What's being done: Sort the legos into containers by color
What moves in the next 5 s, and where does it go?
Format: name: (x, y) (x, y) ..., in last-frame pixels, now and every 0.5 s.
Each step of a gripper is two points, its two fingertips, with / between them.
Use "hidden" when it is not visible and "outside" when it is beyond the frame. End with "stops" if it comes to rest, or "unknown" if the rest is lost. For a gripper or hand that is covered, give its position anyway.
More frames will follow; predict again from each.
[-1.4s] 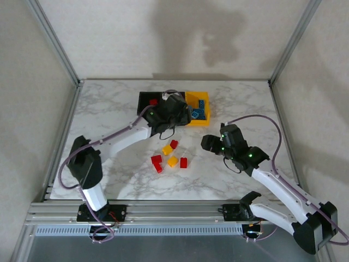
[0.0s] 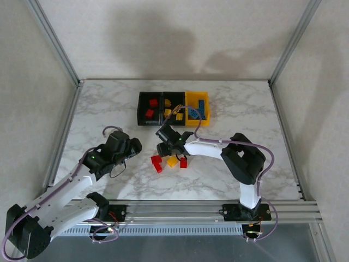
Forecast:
yellow lego brick: hidden hidden hidden hidden hidden hidden hidden hidden hidden (172, 109) (173, 117)
robot's left gripper: (125, 150)/(137, 143) (126, 150)/(137, 144) (127, 150)/(138, 144) (127, 150)/(138, 144) (127, 150)/(138, 144) (127, 151)/(138, 144) (127, 151)/(138, 145) (128, 150)/(139, 144) (132, 147)/(142, 141) (132, 147)/(143, 141) (137, 152)/(149, 146)
robot's right gripper: (162, 150)/(173, 147) (163, 148)/(169, 146) (161, 144)/(167, 142) (161, 146)/(166, 145) (159, 147)/(168, 144) (156, 147)/(166, 144) (155, 147)/(165, 143) (158, 144)/(165, 141) (168, 110)/(176, 109) (168, 101)/(179, 101) (171, 104)/(183, 105)

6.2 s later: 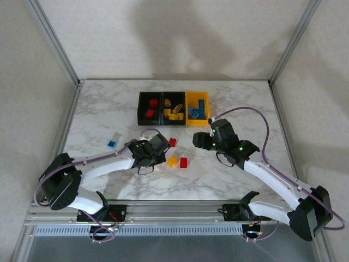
red lego brick: (184, 163) (184, 163) (184, 163) (184, 163) (184, 163) (183, 153) (182, 142) (182, 131) (168, 120) (154, 109) (149, 110)
robot's left gripper: (156, 157)/(159, 156) (148, 124)/(152, 122) (149, 109)/(152, 108) (148, 111)/(158, 109) (147, 115)/(158, 112) (138, 139)/(149, 135) (138, 141)/(149, 137) (139, 141)/(150, 136) (136, 143)/(146, 138) (133, 146)/(143, 140) (130, 148)/(140, 142)
robot's right gripper: (195, 138)/(207, 138) (188, 140)/(198, 141) (187, 140)/(197, 141) (187, 142)/(197, 143) (183, 150)/(194, 151) (179, 158)/(190, 158) (182, 157)/(186, 158) (179, 126)/(184, 126) (169, 103)/(173, 104) (151, 98)/(155, 99) (147, 100)/(155, 102)

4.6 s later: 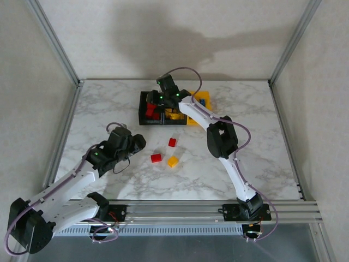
red lego brick: (156, 158) (156, 158) (156, 158) (156, 158) (156, 145) (156, 131) (156, 119) hidden hidden hidden hidden
robot's left gripper: (132, 146)/(142, 140) (130, 148)/(141, 142) (138, 157)/(151, 151) (146, 157)/(163, 153) (154, 156)/(160, 154) (153, 142)/(159, 141) (147, 106)/(152, 105) (145, 110)/(156, 107) (135, 137)/(149, 134) (145, 139)/(150, 138) (148, 123)/(152, 123)
robot's right gripper: (149, 99)/(154, 100) (146, 100)/(155, 101) (163, 112)/(174, 112) (190, 144)/(201, 145) (193, 146)/(204, 147) (191, 146)/(202, 148) (188, 147)/(199, 148) stops

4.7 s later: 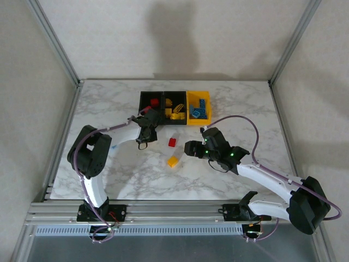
small red lego brick: (172, 142) (172, 142) (172, 142) (172, 142) (172, 142) (172, 142) hidden hidden (153, 110) (151, 109) (150, 109)
robot's left gripper: (146, 138)/(149, 137) (153, 109)/(157, 109) (150, 106)/(158, 105) (155, 117)/(166, 116) (162, 136)/(175, 137) (169, 142)/(176, 143) (168, 136)/(173, 136) (157, 100)/(162, 100) (151, 102)/(158, 101) (146, 104)/(157, 103) (127, 131)/(140, 127)
robot's right gripper: (186, 147)/(197, 148) (186, 147)/(197, 149) (187, 146)/(198, 148) (188, 147)/(199, 149) (193, 147)/(204, 149) (194, 149)/(205, 150) (194, 149)/(205, 151) (191, 148)/(202, 149) (190, 148)/(201, 149) (183, 148)/(195, 149) (169, 158)/(183, 154)

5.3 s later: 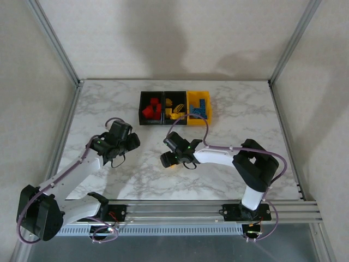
yellow lego brick: (172, 162) hidden hidden (176, 113) (176, 111) (176, 110) (176, 110) (176, 110) hidden hidden hidden
robot's left gripper: (122, 145)/(135, 140) (122, 147)/(134, 141) (122, 147)/(134, 141) (120, 147)/(133, 140) (110, 150)/(125, 140) (105, 151)/(118, 139) (108, 144)/(115, 139) (125, 136)/(130, 133) (172, 108)/(177, 106) (190, 101)/(195, 99) (193, 103)/(202, 99)
robot's right gripper: (165, 161)/(177, 156) (167, 159)/(173, 156) (167, 118)/(174, 117) (170, 106)/(180, 106) (170, 105)/(181, 105) (182, 111)/(195, 112) (188, 116)/(200, 117) (192, 123)/(205, 124) (206, 138)/(218, 140) (216, 145)/(228, 148) (218, 145)/(230, 149)

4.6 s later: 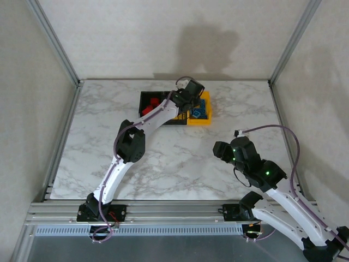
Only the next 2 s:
robot's left gripper: (191, 102)/(196, 99) (194, 102)/(203, 98) (182, 103)/(198, 99) (112, 123)/(132, 117) (91, 135)/(109, 127)
robot's right gripper: (217, 145)/(229, 149) (218, 145)/(230, 149) (213, 140)/(230, 145) (234, 126)/(254, 133) (238, 131)/(257, 136)

